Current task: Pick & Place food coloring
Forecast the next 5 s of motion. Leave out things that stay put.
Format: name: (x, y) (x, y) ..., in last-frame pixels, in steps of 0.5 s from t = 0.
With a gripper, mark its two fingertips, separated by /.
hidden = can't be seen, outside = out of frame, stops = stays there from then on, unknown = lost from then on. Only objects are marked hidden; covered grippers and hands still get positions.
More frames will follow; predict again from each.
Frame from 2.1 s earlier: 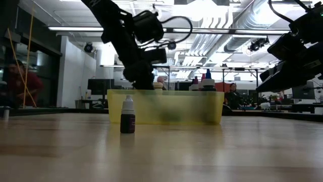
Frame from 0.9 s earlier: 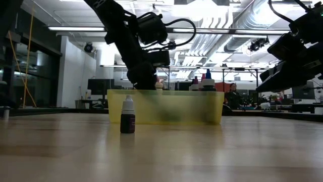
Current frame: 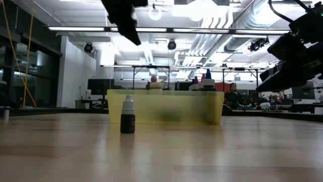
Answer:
dark dropper bottle with white cap: (128, 115) (128, 115) (128, 115) (128, 115) (128, 115) (128, 115) (128, 115) (128, 115) (129, 115) (133, 90) (132, 59)
left gripper: (137, 45)/(141, 44) (110, 37)/(113, 35) (101, 23)/(110, 18) (111, 34)/(122, 41) (111, 78)/(132, 83) (113, 99)/(134, 98) (117, 105)/(138, 103) (120, 109)/(138, 107) (124, 112)/(137, 110) (128, 87)/(139, 85) (127, 57)/(136, 55)

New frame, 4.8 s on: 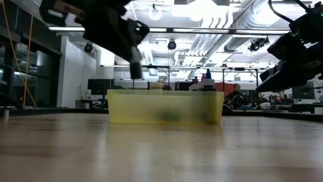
dark dropper bottle with white cap: (135, 63) (126, 53) (122, 48) (134, 70) (140, 85) hidden hidden hidden hidden hidden hidden
left gripper: (131, 62)/(140, 60) (122, 50)/(130, 49) (119, 44)/(124, 42) (131, 66)/(136, 64) (139, 81)/(143, 79) (146, 97)/(150, 95) (152, 110)/(156, 108) (153, 111)/(157, 109) (155, 110)/(159, 108) (156, 109)/(160, 107) (123, 86)/(129, 83)

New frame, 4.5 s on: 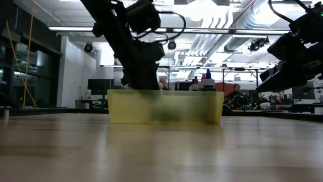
left gripper: (156, 109)/(160, 107) (123, 86)/(129, 83) (90, 62)/(97, 59) (57, 39)/(66, 34) (50, 36)/(62, 36) (44, 34)/(58, 37) (33, 33)/(48, 39) (9, 45)/(19, 47) (0, 72)/(0, 71) (0, 92)/(0, 89) (0, 103)/(0, 99)

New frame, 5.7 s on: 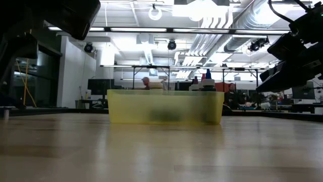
dark dropper bottle with white cap: hidden (0, 83) (2, 1) hidden hidden (99, 18) (113, 46) (122, 63) hidden hidden hidden
left gripper: (0, 101)/(0, 98) (0, 75)/(0, 72) outside outside outside (93, 14)/(99, 12) (109, 43)/(114, 41) (122, 64)/(126, 62) (131, 75)/(135, 73) (139, 85)/(143, 84) (144, 95)/(148, 94)

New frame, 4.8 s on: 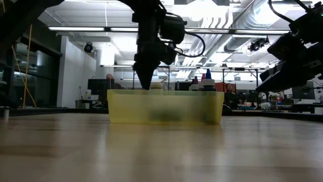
left gripper: (145, 91)/(148, 90) (144, 101)/(148, 100) (143, 108)/(147, 106) (146, 99)/(150, 97) (148, 90)/(152, 88) (134, 48)/(137, 47) (114, 36)/(117, 34) (87, 40)/(101, 35) (73, 50)/(87, 33) (67, 47)/(81, 27) (69, 44)/(84, 32)

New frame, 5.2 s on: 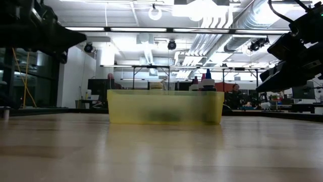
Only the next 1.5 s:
left gripper: (72, 43)/(87, 37) (74, 48)/(84, 45) (75, 49)/(85, 48) (76, 51)/(85, 50)

